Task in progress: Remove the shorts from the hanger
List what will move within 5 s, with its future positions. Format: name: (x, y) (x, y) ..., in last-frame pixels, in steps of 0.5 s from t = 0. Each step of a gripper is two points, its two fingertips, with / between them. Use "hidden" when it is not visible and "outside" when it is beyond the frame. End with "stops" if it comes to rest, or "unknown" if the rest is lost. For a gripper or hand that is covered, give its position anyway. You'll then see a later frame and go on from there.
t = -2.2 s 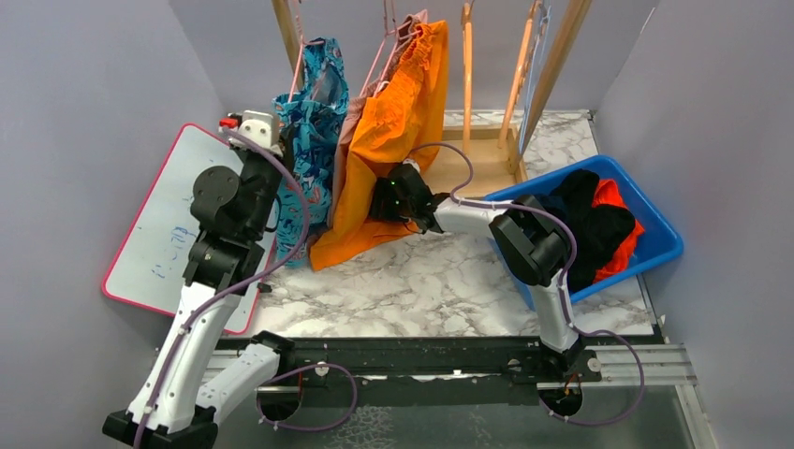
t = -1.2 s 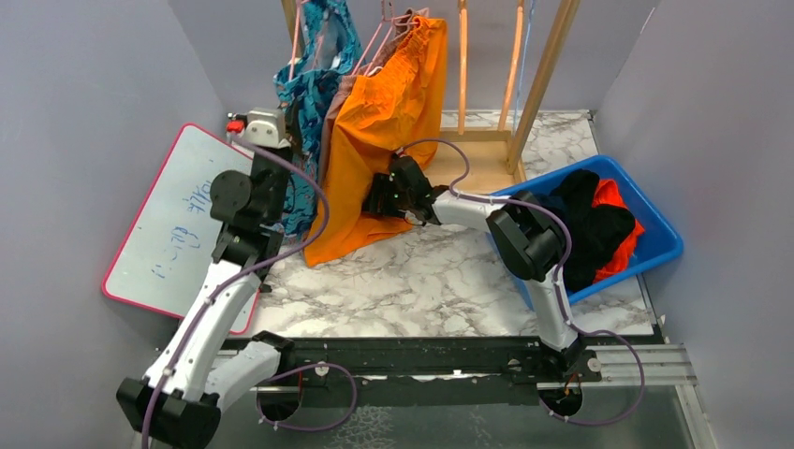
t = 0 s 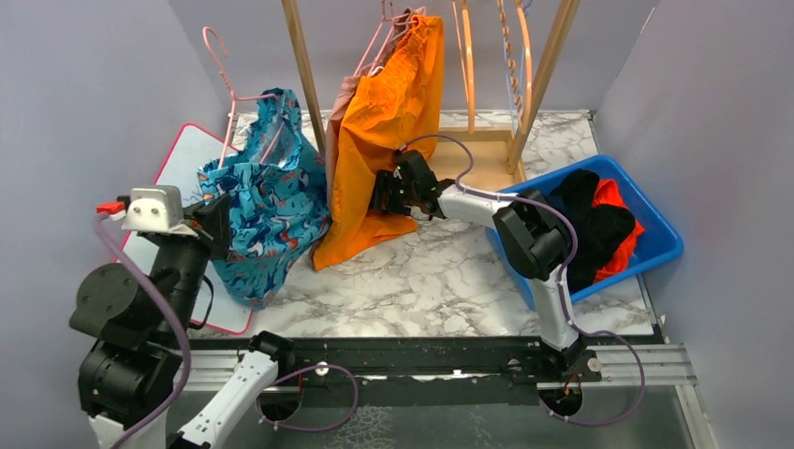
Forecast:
teal shark-print shorts: (263, 201) (290, 234) (318, 265) (363, 275) (381, 276) (362, 267) (346, 261) (344, 262) (347, 267) (355, 278) (366, 288)
pink wire hanger: (244, 127) (297, 169) (350, 209) (398, 219) (409, 219) (384, 204) (363, 193) (361, 193) (371, 201) (395, 217) (418, 233)
orange shorts: (380, 141) (396, 143) (413, 145) (442, 140) (459, 145) (450, 146) (438, 146) (431, 133) (423, 113) stops
dusty pink shorts: (359, 122) (371, 123) (384, 125) (397, 143) (412, 148) (407, 150) (401, 151) (396, 146) (387, 139) (381, 139) (378, 139)
robot's left gripper: (225, 194)/(227, 194) (246, 218)/(248, 219) (300, 242)/(301, 243) (340, 245)/(341, 246) (347, 237)/(348, 238) (320, 231)/(321, 233) (305, 230)/(306, 231) (306, 231)/(307, 232) (313, 236)/(315, 237) (338, 243)/(339, 245) (363, 246)/(364, 247)
robot's right gripper: (366, 208)/(383, 211) (368, 210)/(386, 213) (374, 215)/(391, 218) (426, 205)/(451, 208) (459, 205)/(490, 209) (482, 198)/(518, 204) (478, 211)/(503, 211) (434, 218)/(442, 217) (402, 160)/(415, 159) (438, 194)/(457, 193) (454, 223)/(467, 218)

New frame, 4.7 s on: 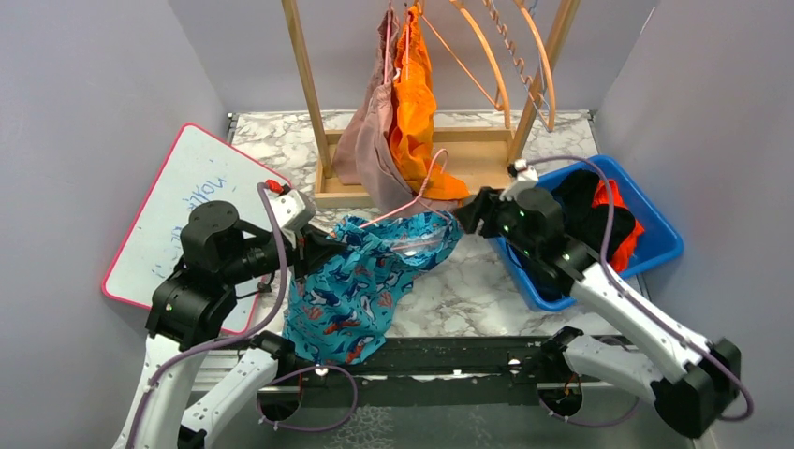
teal shark-print shorts: (359, 283) (371, 291) (376, 291) (375, 291) (375, 291) (375, 291) (386, 282) (404, 272) (408, 280) stops
pink wire hanger: (404, 223) (428, 239) (433, 239) (431, 237) (430, 235) (429, 234) (440, 221) (454, 208) (449, 225) (447, 228) (445, 232)
robot's left gripper: (346, 242)/(347, 244) (369, 248)/(369, 249) (371, 249)/(372, 250) (372, 248)/(373, 250) (372, 243)/(373, 244) (372, 244)/(373, 245) (375, 225)/(384, 238) (368, 195)/(390, 217) (379, 219)/(393, 232) (393, 231)/(400, 237) (390, 235)/(391, 236)
robot's right gripper: (455, 211)/(475, 210) (448, 222)/(458, 216) (438, 218)/(445, 215) (438, 213)/(447, 212) (436, 211)/(446, 211) (436, 205)/(441, 206) (447, 192)/(447, 192) (468, 177)/(469, 177) (454, 196)/(455, 196) (448, 200)/(449, 200) (449, 202)/(450, 202)

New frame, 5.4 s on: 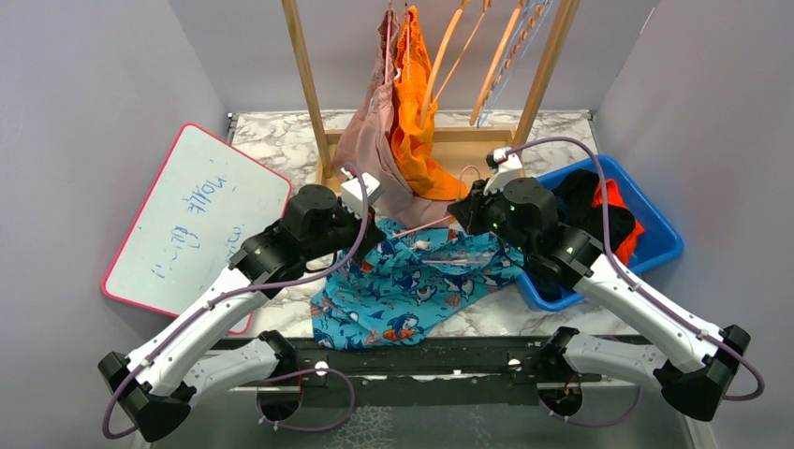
pink wire hanger: (443, 234) (446, 232) (452, 229) (444, 238) (432, 250) (422, 259) (413, 262) (395, 258) (351, 226) (350, 228) (340, 230)
robot's left gripper: (385, 234)/(385, 235) (368, 241)/(368, 241) (358, 248)/(359, 248) (349, 237)/(378, 249) (369, 245)/(390, 267) (389, 266)/(394, 275) (387, 277)/(387, 278) (359, 289)/(359, 289) (321, 268)/(321, 269) (299, 253)/(299, 253) (307, 278)/(308, 278)
robot's right gripper: (454, 204)/(454, 204) (469, 204)/(470, 204) (479, 198)/(479, 198) (462, 205)/(462, 205) (445, 216)/(446, 216) (436, 223)/(437, 223) (429, 227)/(444, 216) (471, 220)/(500, 221) (461, 265)/(481, 263) (427, 288)/(442, 283) (429, 281)/(445, 277)

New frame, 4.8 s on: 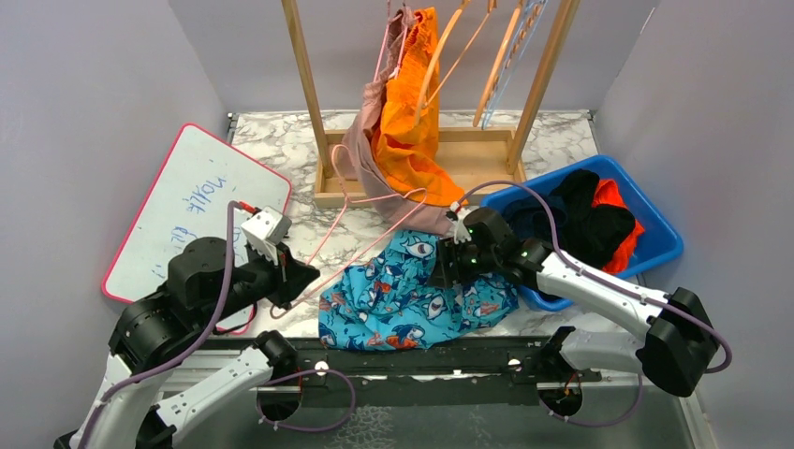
pink wire hanger: (349, 229) (324, 231) (299, 233) (313, 177) (320, 125) (321, 88) (321, 52) (324, 46) stops
robot's left gripper: (317, 271)/(318, 271) (306, 302)/(306, 302) (281, 283)/(281, 283) (303, 219)/(303, 219) (320, 157)/(320, 157) (308, 113)/(308, 113) (308, 84)/(309, 84) (312, 83)/(312, 83) (311, 74)/(311, 74) (305, 90)/(324, 94) (283, 103)/(325, 113)
robot's right gripper: (429, 282)/(444, 278) (430, 279)/(447, 274) (431, 278)/(448, 273) (435, 273)/(454, 268) (438, 270)/(458, 266) (441, 271)/(461, 267) (442, 272)/(462, 268) stops

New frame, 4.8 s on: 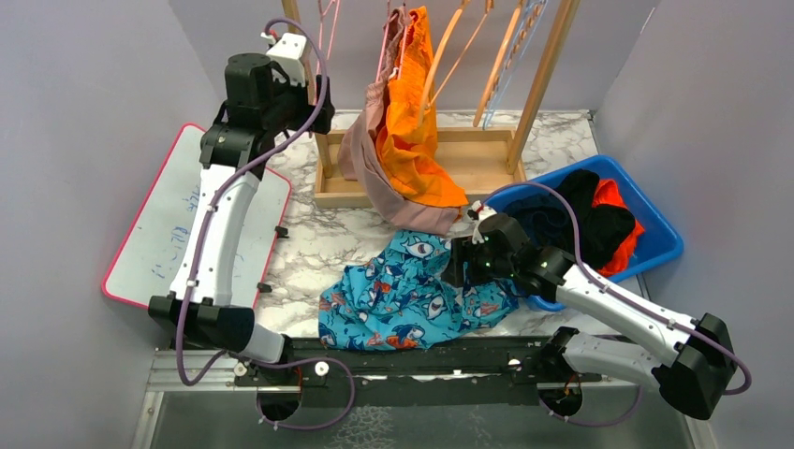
teal shark-print shorts: (414, 295) (414, 295) (408, 296) (407, 296) (410, 296) (422, 290) (433, 288) (431, 298) (429, 299) (431, 292) (434, 299)
robot's left gripper: (293, 100)/(331, 108) (272, 110)/(317, 121) (270, 197)/(312, 201) (283, 222)/(321, 222) (290, 233)/(325, 232) stops
robot's right gripper: (443, 276)/(465, 271) (446, 273)/(471, 267) (424, 290)/(447, 281) (415, 293)/(436, 283) (426, 286)/(441, 279) (445, 256)/(446, 256) (439, 254)/(439, 254) (421, 295)/(443, 280) (415, 276)/(444, 256) (424, 255)/(452, 235) (420, 283)/(443, 266)

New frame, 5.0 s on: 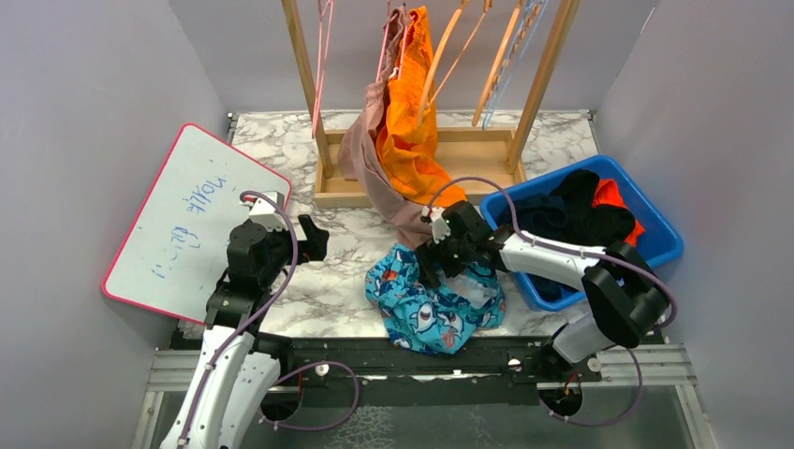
teal shark-print shorts: (434, 299) (427, 313) (423, 321) (423, 309) (422, 294) (433, 287) (438, 268) (443, 249) (496, 226) (511, 202) (564, 201)
robot's right gripper: (420, 284)/(443, 266) (412, 321)/(426, 298) (405, 344)/(426, 318) (418, 311)/(426, 305) (434, 275)/(439, 272) (413, 303)/(442, 290) (421, 288)/(423, 288) (454, 250)/(456, 250) (506, 223)/(509, 223) (524, 198)/(527, 198) (573, 204)/(575, 205)

